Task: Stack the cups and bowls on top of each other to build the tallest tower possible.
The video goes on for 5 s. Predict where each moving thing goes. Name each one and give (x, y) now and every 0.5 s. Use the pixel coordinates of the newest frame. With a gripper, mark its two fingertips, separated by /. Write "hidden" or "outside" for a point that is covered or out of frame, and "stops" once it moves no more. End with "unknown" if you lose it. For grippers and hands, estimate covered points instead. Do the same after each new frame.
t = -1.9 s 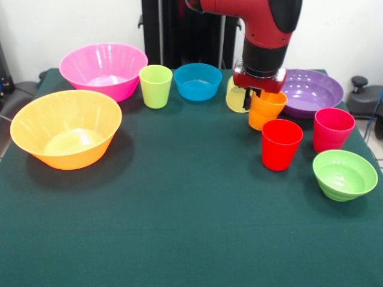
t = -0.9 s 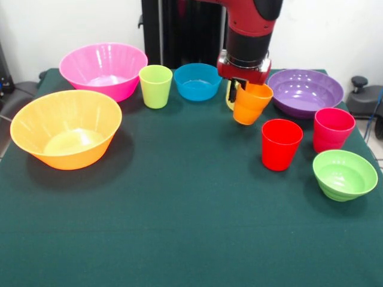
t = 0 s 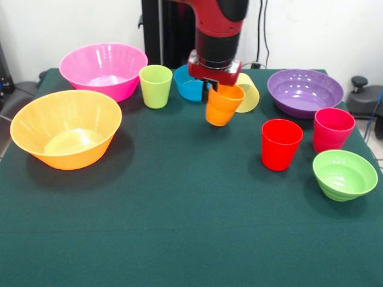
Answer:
orange cup: (224, 103) (214, 108) (210, 113) (209, 124) (209, 135) (206, 143) (204, 146) (204, 148) stops
gripper: (209, 104)/(209, 104) (196, 107)/(196, 107) (195, 113)/(195, 113) (193, 121)/(193, 121) (191, 138)/(191, 138) (190, 145)/(190, 145) (187, 150)/(187, 150) (188, 151)/(188, 151) (191, 152)/(191, 152) (192, 152)/(192, 152) (201, 154)/(186, 151)

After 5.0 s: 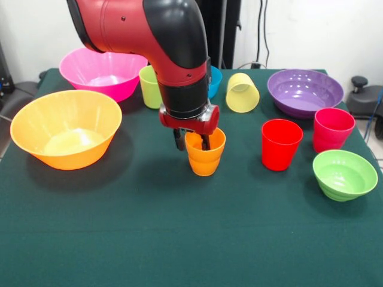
gripper: (199, 154)/(187, 151) (205, 155)/(187, 151) (205, 155)/(187, 151) (205, 153)/(187, 149) (205, 143)/(185, 139) (204, 130)/(183, 126) (203, 114)/(182, 110) (209, 96)/(186, 93) (224, 94)/(202, 91) (248, 94)/(224, 92) (264, 105)/(240, 103)

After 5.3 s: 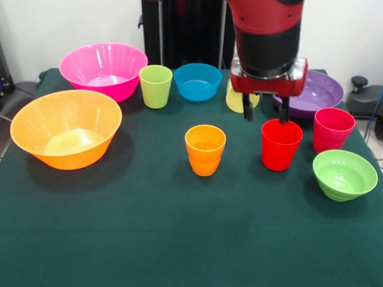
gripper: (280, 126)/(255, 123) (287, 151)/(263, 147) (286, 168)/(261, 163) (293, 169)/(268, 164) (311, 167)/(285, 162) (323, 168)/(297, 163) (325, 179)/(300, 174) (327, 174)/(303, 170) (323, 170)/(300, 165) (324, 166)/(302, 161) (333, 164)/(311, 160)

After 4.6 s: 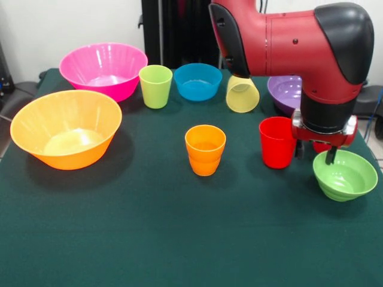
green bowl: (345, 175) (338, 171) (338, 170) (338, 169) (338, 169) (343, 167) (349, 169) (353, 174) (354, 182) (346, 185) (334, 183)
gripper: (324, 165)/(302, 161) (333, 164)/(311, 160) (332, 169)/(310, 165) (332, 170)/(311, 166) (332, 170)/(311, 166) (332, 169)/(311, 165) (324, 169)/(322, 169) (324, 174)/(323, 174) (327, 182)/(327, 182) (321, 182)/(321, 182) (308, 183)/(308, 183)

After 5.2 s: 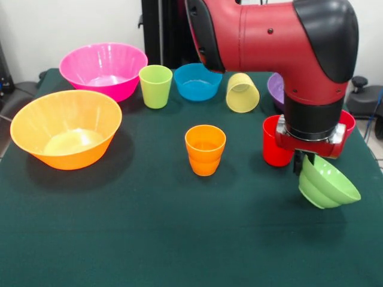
green bowl: (328, 181) (318, 172) (312, 167) (312, 163) (312, 158) (309, 150) (311, 143) (316, 137) (310, 132) (300, 120) (297, 111)
gripper: (302, 177)/(302, 177) (293, 166)/(293, 166) (285, 160)/(285, 160) (286, 157)/(286, 157) (284, 152)/(284, 152) (282, 142)/(282, 142) (287, 135)/(287, 135) (291, 132)/(291, 132) (281, 123)/(281, 123) (277, 116)/(277, 116) (277, 106)/(277, 106)

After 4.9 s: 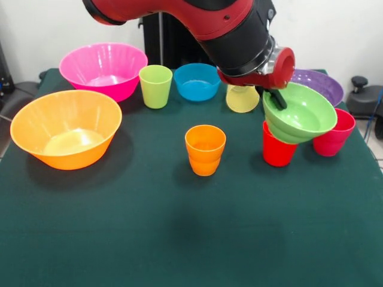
green bowl: (299, 113) (291, 106) (274, 112) (262, 119) (260, 122) (260, 113) (239, 95) (223, 82) (225, 87) (227, 91) (230, 91)
gripper: (277, 109)/(277, 109) (272, 103)/(272, 103) (257, 106)/(257, 106) (244, 114)/(244, 114) (241, 119)/(241, 119) (243, 112)/(243, 112) (228, 96)/(228, 96) (207, 78)/(207, 78) (209, 82)/(209, 82) (210, 88)/(210, 88) (214, 89)/(214, 89)

